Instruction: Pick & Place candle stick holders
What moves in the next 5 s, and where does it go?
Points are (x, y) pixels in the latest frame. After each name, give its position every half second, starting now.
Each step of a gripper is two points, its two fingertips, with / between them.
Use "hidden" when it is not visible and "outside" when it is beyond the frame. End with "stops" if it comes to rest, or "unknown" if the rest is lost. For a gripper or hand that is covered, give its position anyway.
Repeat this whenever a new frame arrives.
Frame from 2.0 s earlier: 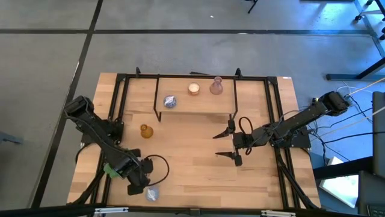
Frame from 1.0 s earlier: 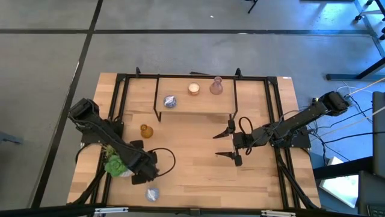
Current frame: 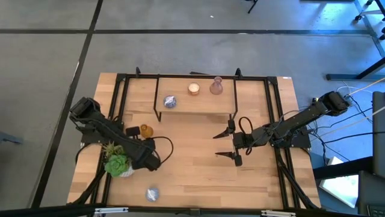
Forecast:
robot's left gripper: (135, 145)/(135, 145) (144, 145)/(144, 145) (155, 142)/(155, 142) (170, 143)/(170, 143) (173, 152)/(173, 152) (163, 144)/(163, 144) (159, 152)/(159, 152) (163, 134)/(163, 135) (166, 133)/(166, 140) (172, 138)/(172, 145) (179, 143)/(178, 150)

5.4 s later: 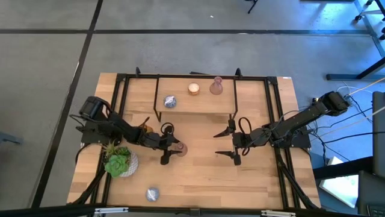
pink glass candle holder: (180, 149) (181, 149) (182, 149) (182, 150) (182, 150) (182, 151) (180, 150) (177, 145) (174, 135) (172, 122) (171, 105)
robot's left gripper: (183, 144)/(183, 152) (187, 144)/(186, 152) (189, 145)/(189, 153) (190, 146)/(189, 153) (190, 147)/(189, 152) (190, 148)/(189, 153) (190, 150)/(189, 155) (187, 145)/(186, 151) (183, 135)/(182, 141) (180, 118)/(180, 123) (180, 99)/(180, 104)

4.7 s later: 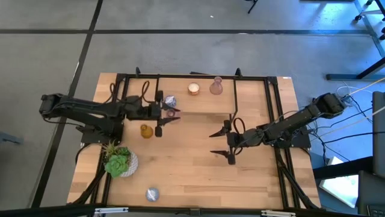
pink glass candle holder: (171, 116) (170, 98) (170, 88) (171, 84) (171, 83) (172, 84) (172, 85) (171, 86) stops
robot's left gripper: (181, 111)/(180, 117) (178, 90)/(178, 96) (179, 80)/(179, 85) (177, 75)/(178, 79) (177, 76)/(178, 80) (179, 78)/(180, 82) (177, 78)/(178, 83) (173, 80)/(174, 84) stops
robot's right gripper: (210, 151)/(210, 137) (211, 155)/(209, 140) (211, 155)/(209, 140) (212, 156)/(209, 141) (212, 156)/(209, 142) (212, 157)/(210, 142) stops

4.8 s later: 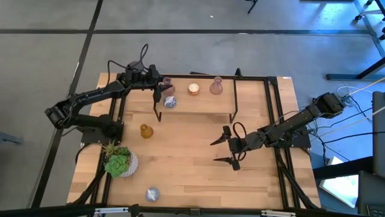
robot's left gripper: (171, 80)/(172, 86) (171, 79)/(173, 85) (172, 78)/(173, 84) (172, 78)/(173, 84) (172, 78)/(173, 85) (171, 76)/(174, 86) (164, 67)/(168, 78) (163, 98)/(158, 109) (162, 128)/(155, 140) (162, 130)/(161, 143) (160, 134)/(160, 147)

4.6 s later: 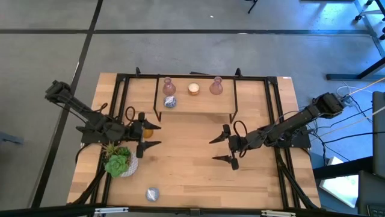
round silver-blue candle holder: (152, 194) (152, 194) (152, 194) (152, 194) (153, 195) hidden (173, 186) (174, 185) (175, 185) (186, 184) (191, 184)
robot's left gripper: (161, 129)/(161, 142) (160, 136)/(160, 149) (162, 171)/(155, 185) (146, 185)/(146, 195) (142, 189)/(142, 198) (148, 190)/(148, 197) (163, 177)/(161, 184) (156, 186)/(154, 193) (163, 193)/(160, 199) (176, 182)/(174, 185) (178, 187)/(177, 187)
robot's right gripper: (212, 158)/(209, 143) (207, 161)/(205, 147) (202, 163)/(200, 149) (203, 163)/(201, 150) (203, 163)/(201, 150) (203, 163)/(201, 150) (206, 164)/(205, 151) (209, 169)/(208, 157) (209, 171)/(208, 158) (210, 168)/(211, 155) (214, 171)/(214, 159)

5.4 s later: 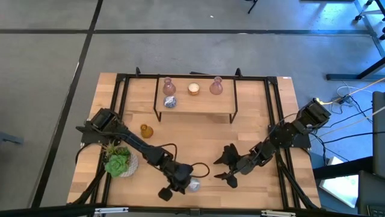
round silver-blue candle holder: (193, 184) (195, 182) (197, 180) (201, 177) (205, 176) (206, 175) (206, 176) (205, 178) stops
robot's left gripper: (184, 194)/(184, 194) (185, 200)/(185, 200) (189, 188)/(189, 188) (194, 182)/(194, 182) (201, 179)/(201, 179) (201, 178)/(201, 178) (203, 167)/(203, 167) (204, 168)/(204, 168) (197, 176)/(197, 176) stops
robot's right gripper: (214, 176)/(214, 164) (213, 174)/(214, 162) (211, 173)/(212, 161) (214, 179)/(214, 167) (214, 182)/(216, 170) (212, 183)/(213, 170) (208, 184)/(207, 169) (205, 184)/(205, 169) (200, 183)/(201, 169) (195, 185)/(196, 171) (196, 185)/(197, 171)

